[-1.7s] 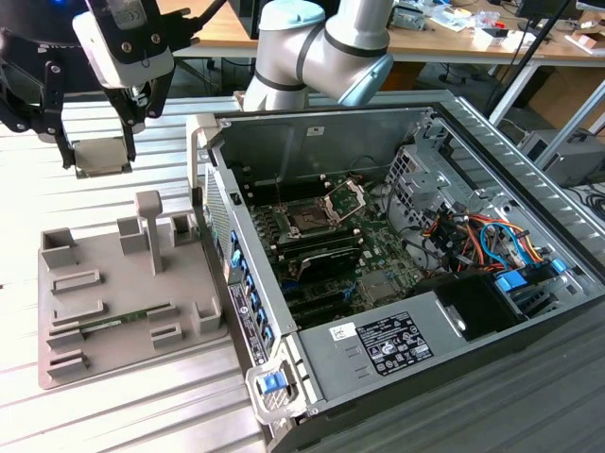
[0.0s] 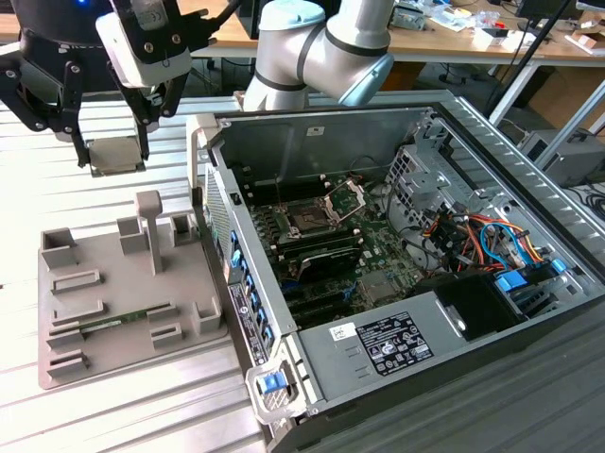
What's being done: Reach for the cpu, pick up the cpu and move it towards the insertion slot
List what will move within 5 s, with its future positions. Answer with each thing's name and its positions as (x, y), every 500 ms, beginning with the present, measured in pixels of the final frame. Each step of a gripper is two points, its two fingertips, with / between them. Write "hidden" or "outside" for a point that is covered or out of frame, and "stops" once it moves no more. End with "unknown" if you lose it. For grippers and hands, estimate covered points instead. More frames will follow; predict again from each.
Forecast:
square silver cpu: (115, 156) (126, 155) (139, 153) (145, 153) (149, 153) (154, 152) (158, 152) (162, 151) (166, 151) (170, 151) (174, 151)
gripper: (141, 149)/(90, 156) (156, 148)/(106, 155) (164, 147)/(115, 154) (168, 147)/(120, 154) (172, 146)/(124, 153) (177, 146)/(129, 153) (181, 146)/(134, 152) (184, 145)/(137, 152) (188, 145)/(141, 152) (191, 145)/(145, 151) (195, 145)/(149, 151)

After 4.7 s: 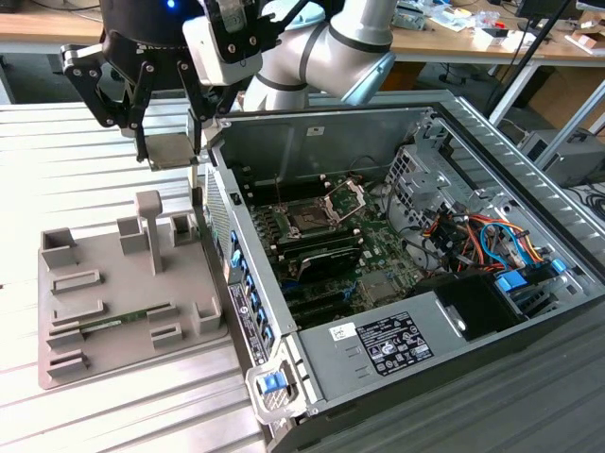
square silver cpu: (171, 151) (175, 150) (179, 150) (184, 150) (188, 149) (192, 149) (196, 148) (200, 148) (204, 147) (207, 147) (212, 147)
gripper: (193, 145)/(147, 151) (196, 144)/(150, 151) (201, 144)/(156, 151) (205, 144)/(160, 150) (209, 143)/(164, 150) (212, 143)/(168, 150) (216, 143)/(172, 149) (220, 143)/(176, 149) (223, 142)/(180, 149) (226, 142)/(183, 148) (232, 142)/(189, 148)

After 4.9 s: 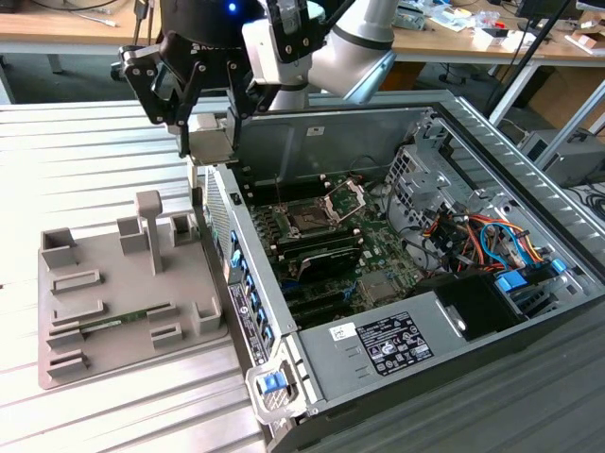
square silver cpu: (211, 147) (216, 147) (220, 146) (224, 146) (228, 145) (232, 145) (236, 145) (240, 144) (244, 144) (247, 144) (251, 143)
gripper: (230, 142)/(188, 148) (235, 141)/(193, 147) (238, 141)/(196, 147) (242, 141)/(200, 147) (245, 141)/(204, 147) (249, 140)/(208, 146) (253, 140)/(212, 146) (256, 140)/(216, 146) (260, 139)/(220, 145) (264, 139)/(225, 145) (267, 139)/(228, 145)

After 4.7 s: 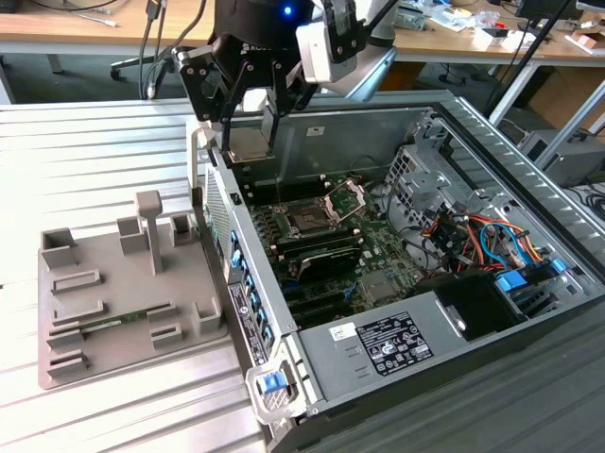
square silver cpu: (249, 143) (252, 143) (256, 143) (260, 143) (264, 143) (267, 142) (270, 142) (273, 142) (276, 142) (279, 141) (282, 141)
gripper: (265, 139)/(226, 145) (269, 139)/(230, 144) (272, 138)/(233, 144) (275, 138)/(237, 144) (279, 138)/(241, 144) (283, 138)/(245, 143) (285, 137)/(248, 143) (288, 137)/(251, 143) (291, 137)/(254, 142) (294, 137)/(257, 142) (297, 136)/(260, 142)

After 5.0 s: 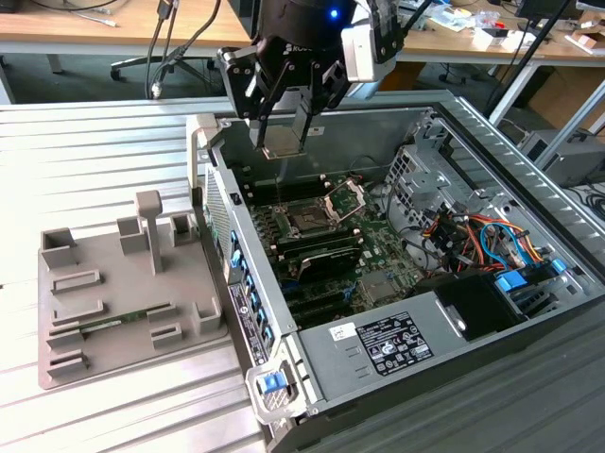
square silver cpu: (282, 141) (285, 141) (288, 140) (291, 140) (294, 140) (297, 140) (300, 140) (302, 139) (304, 139) (308, 139) (311, 139)
gripper: (297, 136)/(260, 142) (300, 136)/(264, 142) (302, 136)/(267, 141) (305, 136)/(269, 141) (308, 136)/(272, 141) (310, 135)/(275, 141) (313, 135)/(278, 141) (315, 135)/(280, 140) (318, 135)/(283, 140) (321, 135)/(286, 140) (324, 134)/(290, 140)

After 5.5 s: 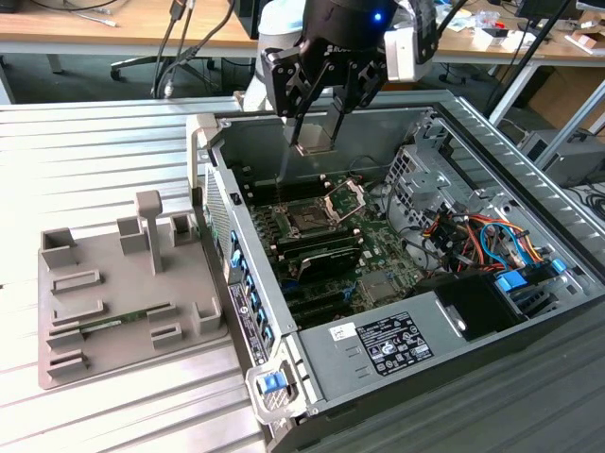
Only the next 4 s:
square silver cpu: (314, 139) (317, 139) (319, 138) (322, 138) (325, 138) (328, 137) (331, 137) (333, 137) (336, 137)
gripper: (327, 134)/(293, 139) (330, 134)/(296, 139) (333, 134)/(300, 139) (336, 134)/(302, 139) (338, 133)/(305, 139) (340, 133)/(308, 138) (343, 133)/(310, 138) (345, 133)/(313, 138) (347, 133)/(315, 138)

